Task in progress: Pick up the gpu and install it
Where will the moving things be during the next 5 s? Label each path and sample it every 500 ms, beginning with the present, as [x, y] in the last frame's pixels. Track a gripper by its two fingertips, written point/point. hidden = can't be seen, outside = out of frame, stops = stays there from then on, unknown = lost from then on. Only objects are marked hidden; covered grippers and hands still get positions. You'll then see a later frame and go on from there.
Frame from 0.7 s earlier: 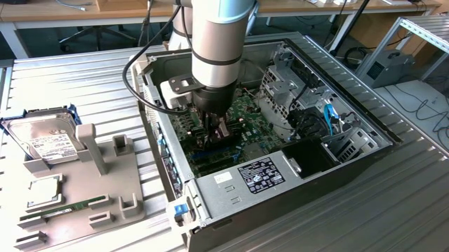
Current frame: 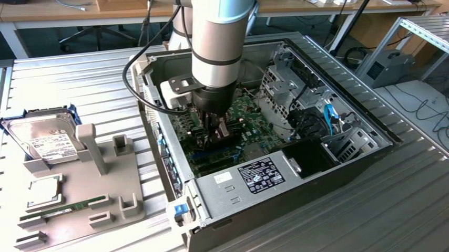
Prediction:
gripper: [207, 139]/[210, 145] [206, 137]/[211, 147] [206, 137]/[211, 147] [206, 135]/[211, 145] [206, 131]/[211, 140] [206, 125]/[211, 134] [206, 119]/[211, 129] [211, 120]/[214, 125] [222, 120]/[222, 120] [222, 120]/[222, 120] [216, 123]/[216, 123]

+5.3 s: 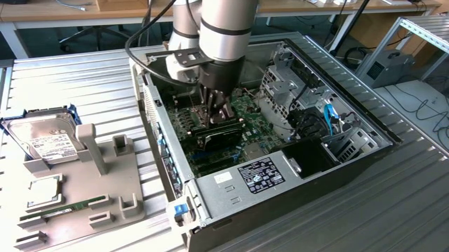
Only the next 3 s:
gripper: [211, 126]/[211, 126] [208, 131]/[208, 131] [208, 134]/[208, 134] [208, 135]/[208, 135] [208, 135]/[208, 135] [209, 134]/[209, 134] [211, 131]/[211, 131]

